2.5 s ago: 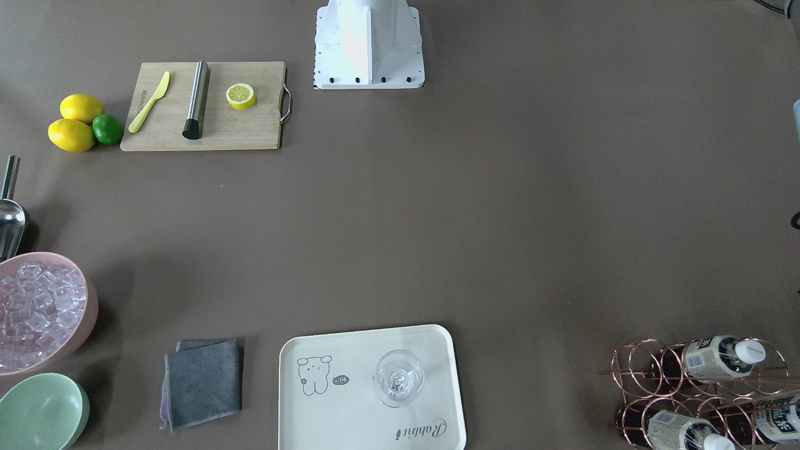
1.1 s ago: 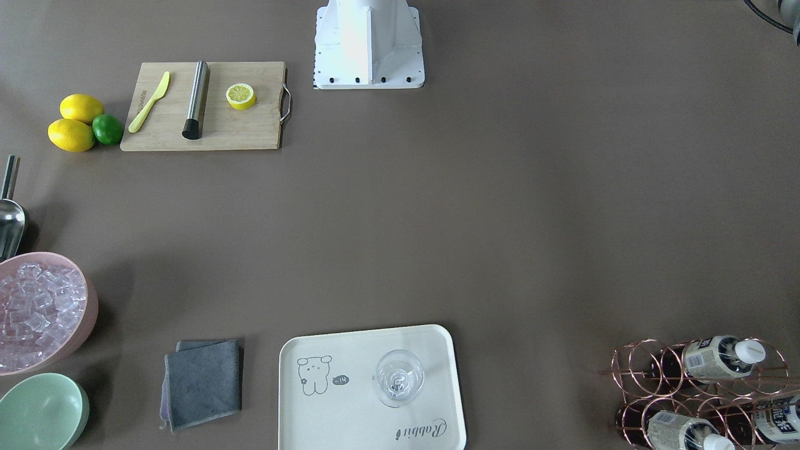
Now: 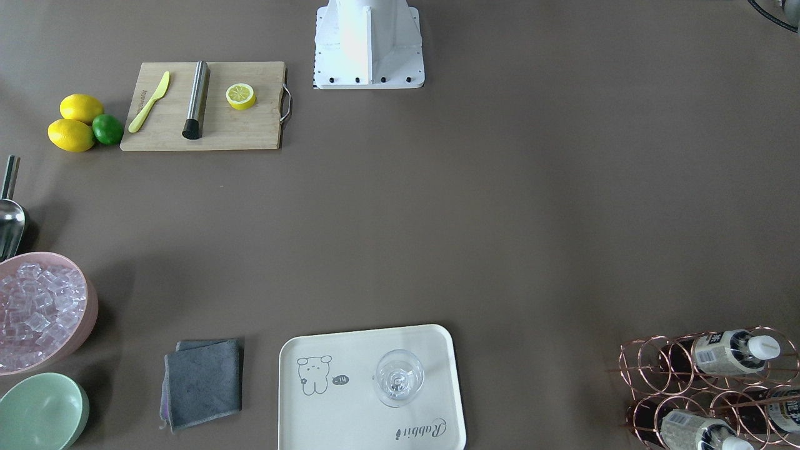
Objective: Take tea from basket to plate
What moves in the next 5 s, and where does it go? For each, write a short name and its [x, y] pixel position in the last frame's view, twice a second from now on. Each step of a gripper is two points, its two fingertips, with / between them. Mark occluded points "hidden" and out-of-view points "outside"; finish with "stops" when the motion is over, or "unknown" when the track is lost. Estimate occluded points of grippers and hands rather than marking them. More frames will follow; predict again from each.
copper wire basket: [711, 391] [706, 348] [700, 305] [672, 242] [611, 202] [535, 197] [459, 193] [413, 183] [392, 172] [378, 169] [374, 169]
tea bottle with white cap: [688, 429] [680, 383] [673, 337] [639, 272] [573, 231] [494, 225] [415, 219] [367, 209] [346, 199] [333, 195] [331, 195]
tea bottle with white cap: [719, 354] [713, 314] [707, 274] [676, 215] [612, 176] [535, 172] [459, 167] [411, 158] [388, 147] [377, 145] [371, 144]
tea bottle with white cap: [771, 415] [769, 373] [766, 331] [739, 267] [677, 224] [597, 217] [517, 210] [468, 200] [444, 189] [431, 187] [428, 184]
robot's left gripper: outside outside outside outside [707, 152]/[697, 140] [582, 135]/[576, 123] [485, 133]/[480, 121] [413, 118]/[409, 107] [396, 118]/[393, 106] [391, 119]/[388, 108] [386, 123]/[383, 112]
robot's right gripper: outside outside outside outside outside outside outside outside [52, 193]/outside [124, 172]/[77, 175] [215, 181]/[170, 174]

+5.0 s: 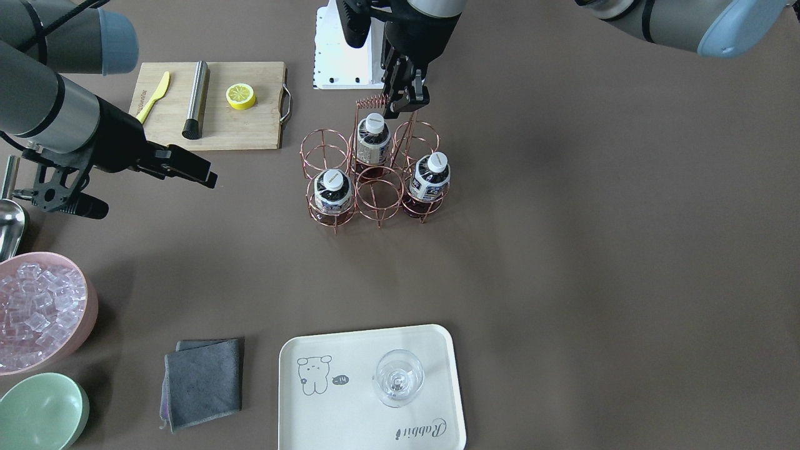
copper wire basket: [374, 169] [375, 169] [376, 169] [378, 169] [378, 169] [378, 169] [378, 169] [378, 169] [384, 176] [391, 180] [413, 173]
tea bottle with white cap: [331, 195] [332, 195] [332, 194] [333, 194] [334, 192] [326, 189] [307, 183] [287, 180] [272, 264] [264, 341] [291, 373]
tea bottle with white cap: [371, 144] [373, 143] [374, 143] [375, 143] [375, 143] [375, 143] [375, 143] [375, 143] [383, 151] [392, 157] [417, 149]
tea bottle with white cap: [428, 184] [428, 184] [428, 184] [429, 184] [429, 184] [429, 184] [429, 184] [429, 184] [437, 193] [447, 200] [477, 193]
robot's left gripper: [386, 123]/[383, 112] [387, 122]/[384, 111] [388, 123]/[385, 112] [389, 125]/[386, 113] [390, 126]/[388, 115] [390, 127]/[387, 115] [390, 128]/[387, 116] [390, 126]/[387, 115] [395, 124]/[392, 112] [415, 108]/[411, 97] [455, 116]/[450, 104]
robot's right gripper: [209, 181]/[164, 174] [298, 176]/[253, 162] [349, 179]/[305, 165] [360, 184]/[319, 170] [355, 180]/[329, 172] [351, 174]/[332, 168] [324, 151]/[305, 144] [289, 147]/[270, 138] [252, 233]/[232, 222] [251, 328]/[231, 316] [286, 360]/[266, 351]

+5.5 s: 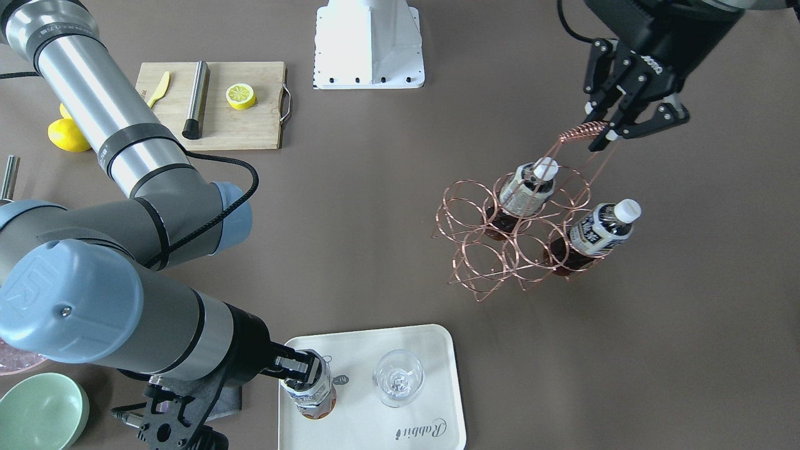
copper wire basket: [521, 224] [611, 271] [675, 321] [700, 374] [713, 398] [715, 394] [712, 378] [709, 360] [705, 347] [701, 350] [697, 353]
tea bottle with white cap: [520, 199] [610, 241] [679, 289] [715, 349] [733, 374] [735, 367] [727, 351] [719, 333] [711, 321] [706, 324] [701, 327]
tea bottle with white cap: [592, 236] [686, 285] [749, 340] [765, 403] [772, 433] [770, 431] [767, 414] [765, 394] [762, 379] [758, 381] [755, 383]
robot's left gripper: [575, 148]/[566, 136] [741, 200]/[727, 186] outside outside outside outside outside outside outside outside outside
robot's right gripper: [311, 370]/[290, 364] [320, 369]/[299, 364] [320, 368]/[299, 363] [325, 369]/[294, 361] [317, 351]/[268, 341] [242, 280]/[189, 279] [102, 212]/[45, 220] outside outside outside outside

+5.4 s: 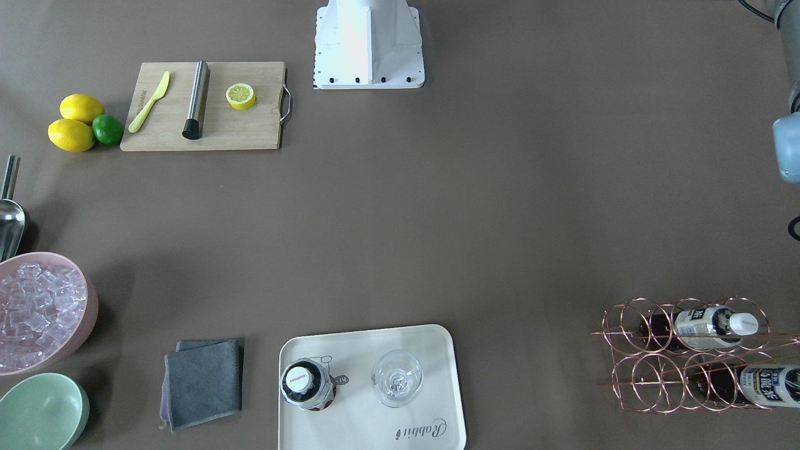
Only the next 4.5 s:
robot's left gripper: outside outside outside outside outside outside/[792, 218] outside outside outside outside

